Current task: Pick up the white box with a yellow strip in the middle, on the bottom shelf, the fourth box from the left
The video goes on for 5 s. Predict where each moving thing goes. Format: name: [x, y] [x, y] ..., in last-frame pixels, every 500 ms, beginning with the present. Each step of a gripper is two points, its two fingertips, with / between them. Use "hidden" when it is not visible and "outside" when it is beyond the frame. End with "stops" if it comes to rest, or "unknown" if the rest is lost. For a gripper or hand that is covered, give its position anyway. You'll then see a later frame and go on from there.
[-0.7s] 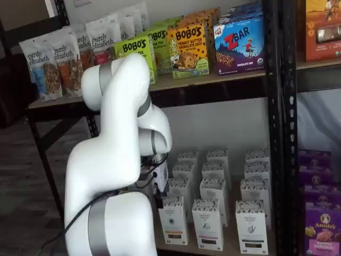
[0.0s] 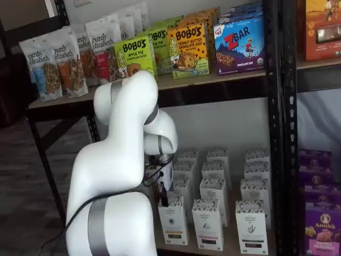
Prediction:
white box with yellow strip: [174, 221] [174, 221] [174, 221] [174, 221] [174, 221] [174, 221] [174, 221] [173, 221] [172, 223] [170, 226] [167, 227]
gripper: [165, 200]/[170, 186] [169, 203]/[173, 189] [170, 205]/[175, 191] [171, 208]/[175, 194] [170, 210]/[174, 197] [171, 210]/[174, 199] [170, 211]/[173, 201] [170, 211]/[172, 202] [168, 212]/[171, 203] [166, 215]/[169, 207] [163, 217]/[166, 208]

